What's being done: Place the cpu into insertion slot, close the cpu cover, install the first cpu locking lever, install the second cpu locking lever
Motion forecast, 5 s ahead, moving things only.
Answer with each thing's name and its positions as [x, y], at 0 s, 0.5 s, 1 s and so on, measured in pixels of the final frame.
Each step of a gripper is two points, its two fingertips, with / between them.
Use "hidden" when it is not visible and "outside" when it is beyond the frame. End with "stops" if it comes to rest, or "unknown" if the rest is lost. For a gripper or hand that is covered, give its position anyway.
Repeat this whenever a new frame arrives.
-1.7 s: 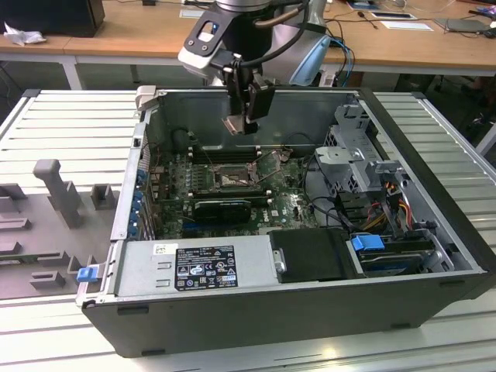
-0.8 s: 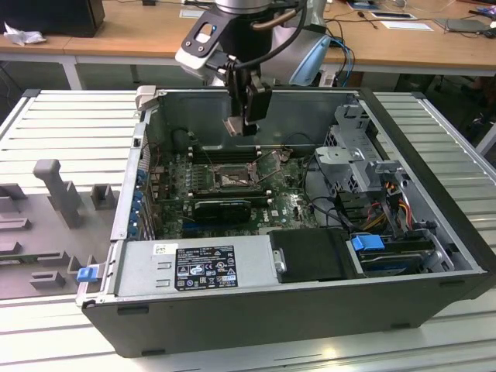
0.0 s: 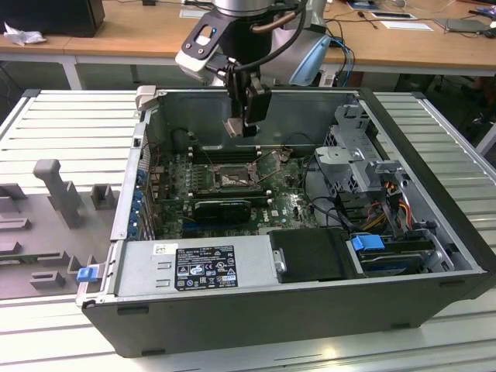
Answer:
silver CPU chip: [241, 126] [241, 127] [241, 128] [241, 129] [241, 129] [241, 129] [242, 130] [242, 131] [242, 133] [242, 135] [242, 138]
gripper: [248, 137]/[239, 121] [248, 138]/[239, 122] [248, 139]/[239, 122] [248, 139]/[240, 123] [247, 139]/[240, 123] [247, 140]/[240, 123] [247, 140]/[241, 124] [246, 141]/[242, 124] [246, 143]/[242, 126] stops

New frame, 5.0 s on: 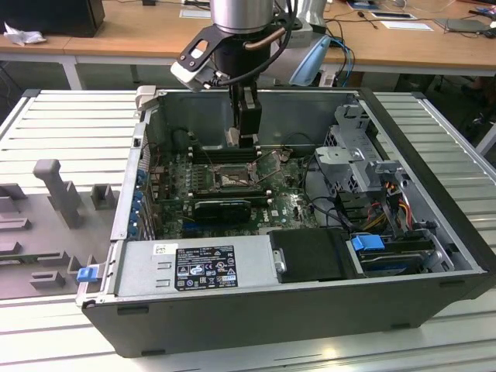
silver CPU chip: [242, 138] [241, 142] [241, 146] [240, 150] [240, 153] [239, 155] [239, 157] [239, 160] [238, 162] [237, 165] [237, 168]
gripper: [246, 147]/[241, 130] [245, 152]/[240, 135] [244, 155]/[241, 138] [243, 160]/[241, 143] [243, 164]/[240, 147] [242, 166]/[240, 149] [241, 167]/[239, 151] [241, 169]/[238, 153] [240, 173]/[238, 157] [240, 177]/[237, 161] [239, 179]/[237, 163]

